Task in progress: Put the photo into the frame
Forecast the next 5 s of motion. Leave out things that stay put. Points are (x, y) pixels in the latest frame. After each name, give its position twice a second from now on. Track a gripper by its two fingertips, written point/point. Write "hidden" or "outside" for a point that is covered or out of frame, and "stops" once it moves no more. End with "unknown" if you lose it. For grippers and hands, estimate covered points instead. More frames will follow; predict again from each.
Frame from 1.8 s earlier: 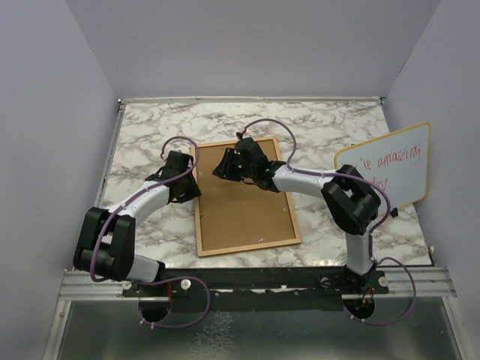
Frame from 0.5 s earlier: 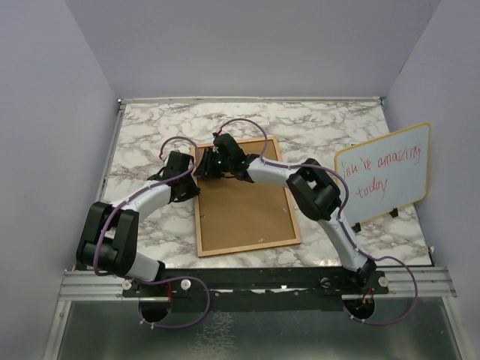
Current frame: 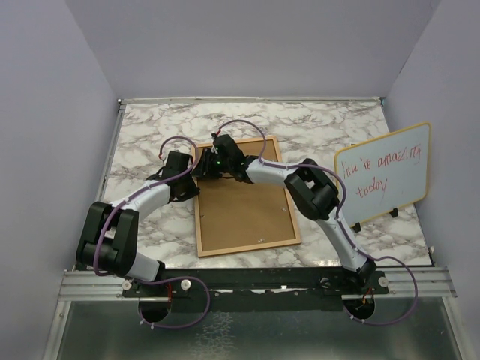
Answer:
robot's left gripper: (194, 194)/(197, 193) (192, 194)/(196, 193) (192, 194)/(196, 193) (192, 194)/(195, 192) (192, 194)/(195, 192) (189, 192)/(193, 190) (197, 185)/(204, 182) (225, 204)/(233, 202) (223, 209)/(230, 208) (221, 210)/(227, 208) (220, 210)/(226, 209)
robot's right gripper: (192, 176)/(197, 177) (196, 176)/(202, 177) (193, 174)/(199, 175) (192, 173)/(197, 175) (192, 171)/(198, 173) (200, 171)/(207, 174) (240, 174)/(249, 175) (266, 206)/(275, 205) (267, 207)/(276, 207) (271, 206)/(280, 206) (272, 205)/(281, 205)

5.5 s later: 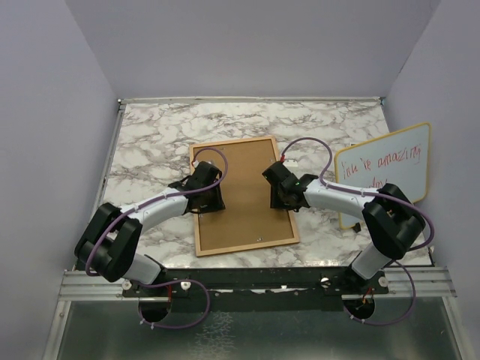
robot's left gripper: (217, 208)/(223, 207) (218, 207)/(224, 206) (218, 196)/(227, 194) (189, 192)/(213, 184) (185, 205)/(197, 199) (191, 202)/(197, 199) stops
robot's right gripper: (276, 203)/(285, 204) (276, 205)/(286, 205) (269, 180)/(280, 180) (259, 157)/(269, 158) (256, 162)/(265, 162) (262, 159)/(271, 159) (264, 158)/(272, 159) (264, 158)/(273, 159) (266, 158)/(275, 160) (268, 159)/(278, 161) (271, 162)/(281, 164)

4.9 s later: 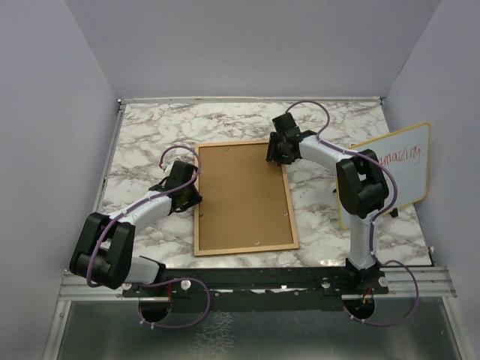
robot's left gripper: (194, 201)/(198, 199) (195, 202)/(201, 198) (201, 204)/(204, 203) (201, 214)/(210, 210) (192, 189)/(211, 179) (194, 181)/(205, 174) (197, 179)/(201, 177) (198, 178)/(202, 176) (199, 178)/(202, 175) (199, 177)/(202, 175) (195, 181)/(206, 175)
robot's right gripper: (269, 160)/(280, 162) (275, 165)/(285, 166) (274, 162)/(284, 164) (261, 163)/(270, 165) (237, 159)/(248, 162) (225, 155)/(234, 159) (221, 152)/(228, 155) (219, 151)/(227, 154) (219, 150)/(227, 153) (223, 150)/(232, 154) (244, 145)/(255, 147)

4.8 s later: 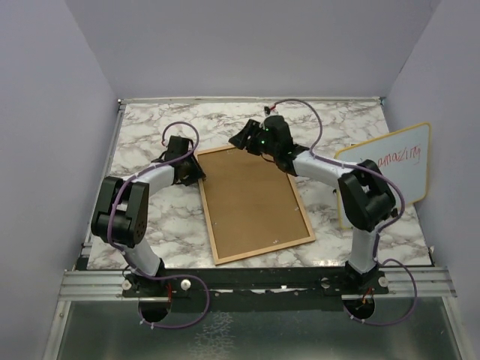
robot's left gripper: (198, 179)/(205, 175) (192, 199)/(205, 192) (201, 207)/(207, 204) (202, 207)/(207, 204) (203, 206)/(206, 204) (204, 206)/(206, 204) (204, 206)/(206, 204) (204, 205)/(207, 203) (193, 211)/(206, 203) (199, 218)/(207, 213) (207, 220)/(213, 216)
robot's right gripper: (230, 141)/(240, 144) (260, 180)/(271, 181) (268, 230)/(275, 229) (268, 235)/(274, 235) (271, 241)/(278, 240) (273, 242)/(279, 241) (269, 243)/(275, 243) (266, 247)/(273, 246) (269, 232)/(277, 231) (269, 246)/(278, 245) (265, 251)/(273, 250)

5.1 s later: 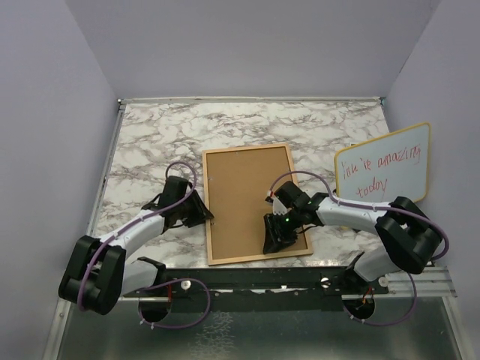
robot's left gripper: (207, 220)/(213, 216) (207, 222)/(213, 218) (205, 222)/(211, 218) (205, 221)/(210, 218) (204, 219)/(210, 215) (204, 218)/(210, 215) (204, 216)/(210, 213) (193, 198)/(204, 192) (166, 190)/(182, 179) (158, 196)/(174, 182) (159, 201)/(176, 186)
robot's right gripper: (265, 252)/(272, 251) (261, 251)/(269, 250) (263, 247)/(270, 246) (260, 246)/(267, 245) (259, 249)/(266, 248) (261, 251)/(268, 250) (263, 244)/(270, 242) (250, 216)/(259, 216) (216, 201)/(226, 199) (200, 198)/(211, 195) (206, 198)/(214, 196)

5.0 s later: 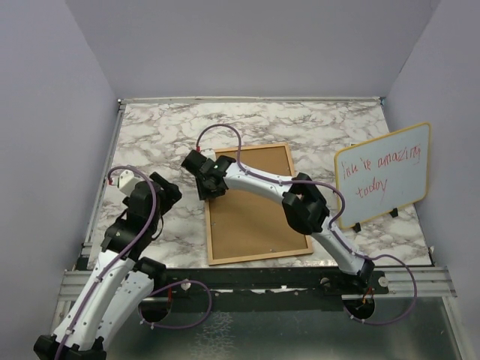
wooden picture frame: (253, 204) (256, 203) (260, 199) (263, 197) (260, 192) (257, 188) (255, 186) (253, 184) (246, 174) (232, 159) (223, 149)
robot's left gripper: (158, 200)/(175, 186) (161, 205)/(178, 191) (170, 212)/(186, 199) (175, 215)/(191, 202) (191, 218)/(206, 207) (211, 209)/(223, 199) (217, 208)/(224, 201) (219, 199)/(222, 197) (214, 188)/(218, 185) (200, 150)/(206, 149) (197, 132)/(203, 133)
robot's right gripper: (206, 198)/(214, 196) (209, 197)/(212, 196) (217, 194)/(218, 193) (217, 194)/(220, 193) (216, 186)/(216, 186) (212, 177)/(212, 177) (209, 178)/(210, 178) (207, 168)/(220, 167) (227, 147)/(244, 147) (249, 151)/(267, 152) (264, 157)/(281, 159)

